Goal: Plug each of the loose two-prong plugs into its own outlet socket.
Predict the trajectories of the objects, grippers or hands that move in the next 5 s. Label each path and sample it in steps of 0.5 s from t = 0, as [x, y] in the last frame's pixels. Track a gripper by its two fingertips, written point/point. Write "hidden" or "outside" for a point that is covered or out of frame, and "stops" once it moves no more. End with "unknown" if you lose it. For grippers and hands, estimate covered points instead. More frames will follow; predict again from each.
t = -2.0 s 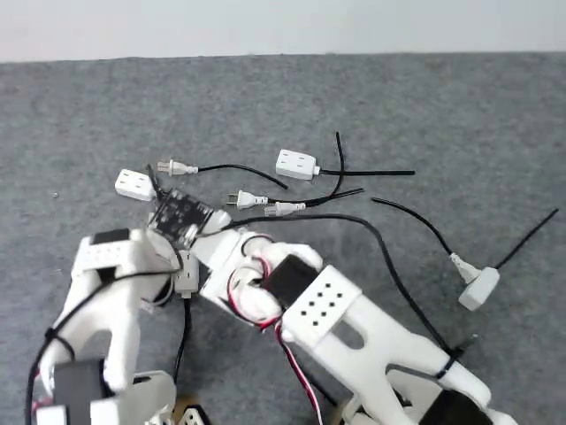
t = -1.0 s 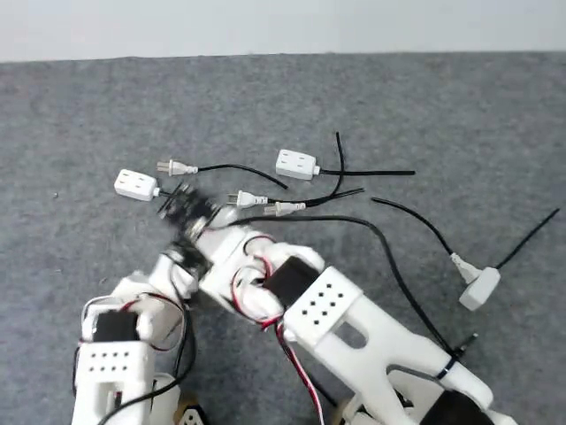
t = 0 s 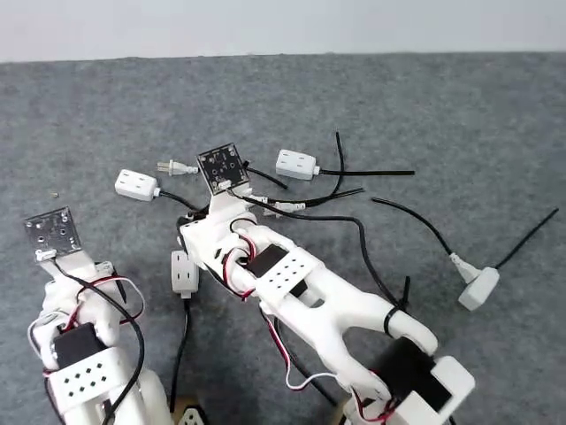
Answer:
white two-prong plug with black cord: [191, 232] [181, 239] [185, 239] [189, 238] [198, 236] [211, 234] [226, 236] [250, 256] [265, 268] stops
right gripper: [183, 250]/[193, 240] [175, 255]/[185, 245] [178, 255]/[189, 245] [181, 254]/[192, 245] [190, 255]/[201, 245] [204, 256]/[216, 247] [220, 259]/[233, 252] [245, 272]/[259, 265] [260, 280]/[275, 274] [260, 277]/[278, 270] [259, 271]/[281, 263]

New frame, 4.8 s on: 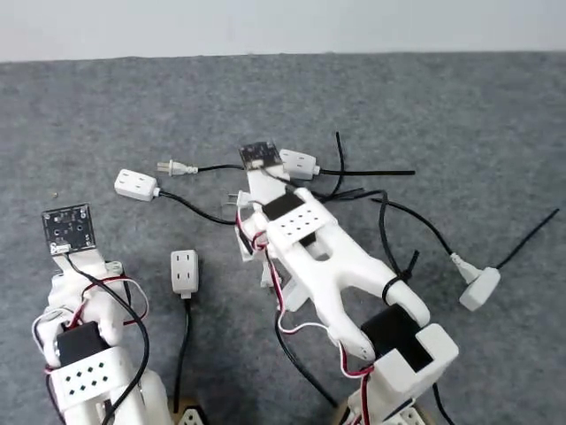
white two-prong plug with black cord: [266, 269] [266, 269] [266, 269] [268, 269] [269, 269] [269, 269] [269, 269] [208, 226] [177, 241] hidden hidden
left gripper: [105, 295]/[119, 291] [105, 295]/[119, 291] [105, 295]/[119, 291] [105, 295]/[119, 291] [106, 295]/[119, 291] [106, 295]/[119, 291] [107, 295]/[120, 291] [126, 275]/[141, 274] [143, 282]/[157, 284] [156, 294]/[168, 299] [149, 302]/[162, 306]
right gripper: [258, 271]/[280, 263] [259, 270]/[282, 262] [261, 278]/[284, 268] [261, 279]/[283, 269] [261, 277]/[280, 269] [262, 278]/[278, 270] [263, 279]/[278, 271] [209, 254]/[222, 245] [180, 264]/[191, 253] stops

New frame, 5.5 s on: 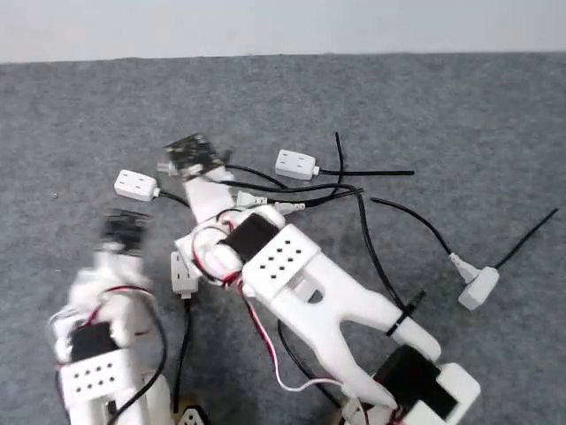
white two-prong plug with black cord: [191, 237] [184, 236] [184, 238] [184, 243] [183, 242] [183, 242] [183, 243] [184, 244] [183, 246] [186, 253] [189, 262]
left gripper: [130, 307]/[143, 308] [80, 303]/[92, 297] [76, 283]/[88, 276] [77, 281]/[90, 274] stops
right gripper: [184, 258]/[195, 249] [177, 253]/[188, 244] [177, 255]/[189, 246] [178, 260]/[190, 251] [177, 258]/[189, 249] [177, 258]/[189, 249] [178, 259]/[189, 250] [179, 260]/[190, 251] [178, 262]/[189, 251] [180, 267]/[191, 256] [183, 274]/[192, 263]

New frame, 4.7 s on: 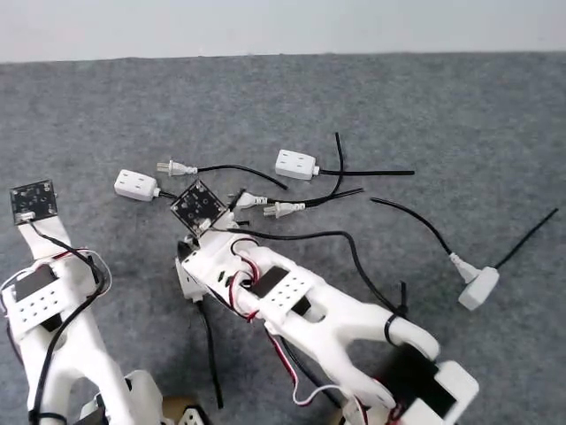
white two-prong plug with black cord: [188, 257] [189, 265] [188, 266] [187, 267] [187, 268] [185, 279] [183, 296] [183, 297] [203, 280] [323, 233] hidden
white outlet socket with black cord: [193, 286] [195, 287] [195, 287] [195, 286] [195, 288] [197, 296] [200, 305] [202, 304] [218, 290] hidden hidden
left gripper: [80, 280]/[93, 274] [80, 280]/[93, 274] [80, 280]/[93, 274] [80, 280]/[93, 274] [80, 280]/[93, 274] [80, 280]/[92, 274] [80, 280]/[93, 274] [80, 280]/[93, 274] [80, 281]/[92, 274] [85, 280]/[98, 274] [96, 277]/[109, 272]
right gripper: [182, 270]/[192, 259] [183, 276]/[192, 265] [183, 277]/[193, 266] [184, 279]/[194, 268] [185, 281]/[195, 270] [186, 293]/[196, 281] [186, 307]/[195, 295] [187, 307]/[196, 296] [205, 291]/[215, 281] [314, 246]/[328, 242] [473, 267]/[486, 274]

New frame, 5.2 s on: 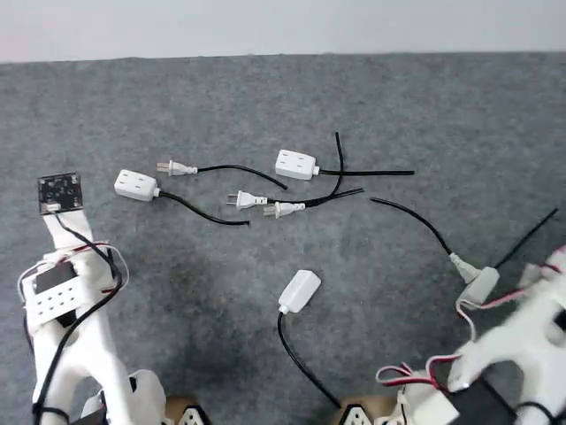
white outlet socket with black cord: [297, 301] [297, 301] [297, 301] [297, 301] [299, 303] [299, 306] [286, 294] hidden hidden hidden hidden
left gripper: [101, 276]/[113, 272] [165, 278]/[178, 279] [228, 283]/[243, 288] [287, 297]/[308, 310] [289, 295]/[311, 311] [290, 296]/[308, 313] [281, 285]/[300, 300] [270, 275]/[290, 289] [260, 266]/[280, 279] [249, 258]/[271, 269] [240, 257]/[262, 265]
right gripper: [538, 297]/[548, 308] [529, 305]/[542, 318] [511, 312]/[527, 325] [458, 315]/[474, 323] stops

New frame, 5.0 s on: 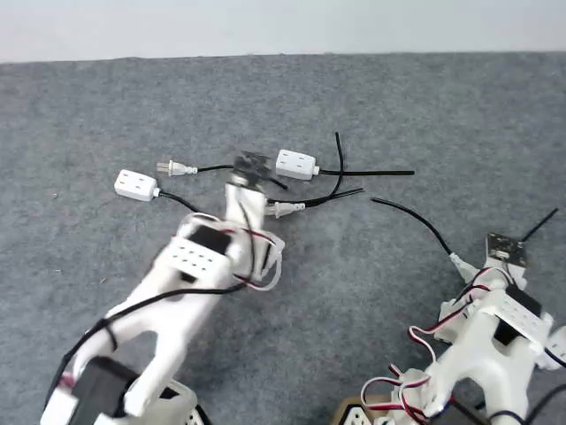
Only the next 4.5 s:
white outlet socket with black cord: hidden [269, 273] [268, 272] [267, 270] [271, 269] [272, 269] [272, 269] [267, 269] [257, 270] [251, 270]
left gripper: [240, 257]/[262, 265] [269, 262]/[287, 277] [268, 260]/[287, 277] [265, 259]/[286, 280] [235, 260]/[258, 273] [241, 262]/[269, 285] [254, 263]/[287, 287] [258, 264]/[292, 283] [250, 265]/[279, 277] [245, 266]/[272, 274]
right gripper: [457, 316]/[473, 324] [457, 316]/[473, 324] [457, 316]/[473, 324] [454, 314]/[470, 322] [442, 309]/[458, 316] [440, 304]/[456, 310] stops

